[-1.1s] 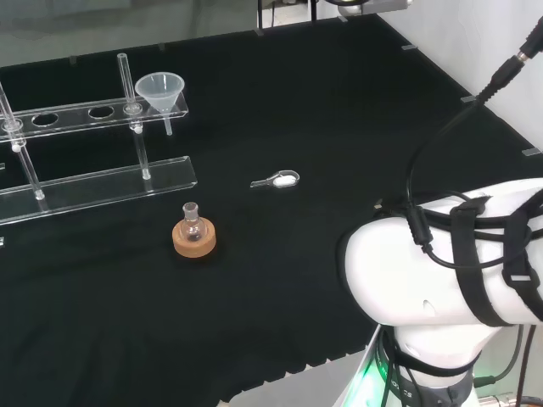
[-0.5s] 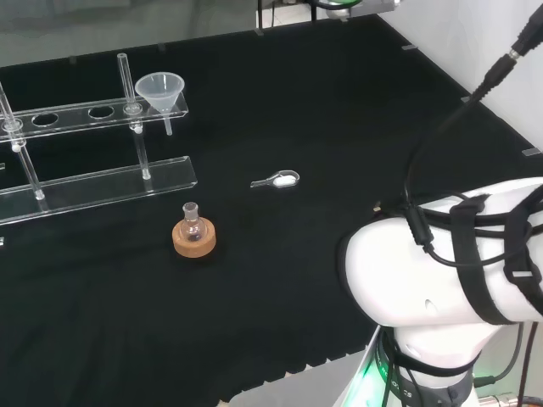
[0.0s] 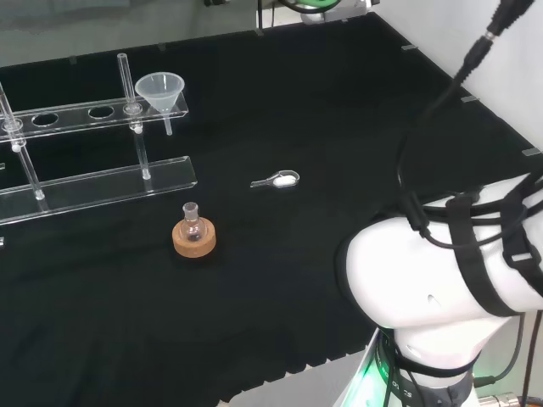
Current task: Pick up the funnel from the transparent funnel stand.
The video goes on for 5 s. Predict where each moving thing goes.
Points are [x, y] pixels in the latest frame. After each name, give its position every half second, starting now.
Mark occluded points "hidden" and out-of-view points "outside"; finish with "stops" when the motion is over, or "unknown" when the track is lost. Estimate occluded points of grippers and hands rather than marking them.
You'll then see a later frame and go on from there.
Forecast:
robot's hand: outside outside outside [173, 4] [161, 22] [156, 37] [139, 44] [128, 67] [137, 81] [141, 81] [147, 85]

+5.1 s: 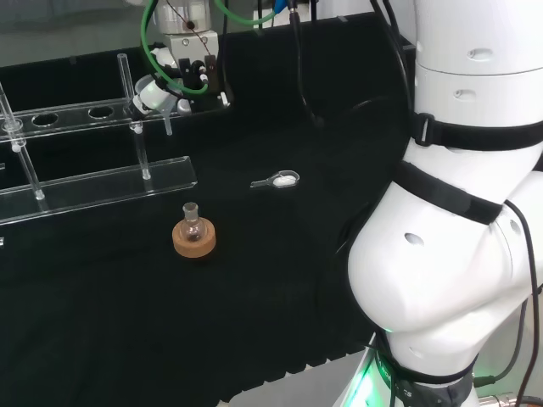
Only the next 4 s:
translucent plastic funnel: [160, 94] [160, 94] [160, 94] [160, 94] [160, 93] [158, 91] [158, 87] [156, 73] [157, 59]
robot's hand: [148, 84] [156, 88] [156, 94] [158, 93] [158, 97] [159, 97] [157, 94] [150, 85] [151, 71]

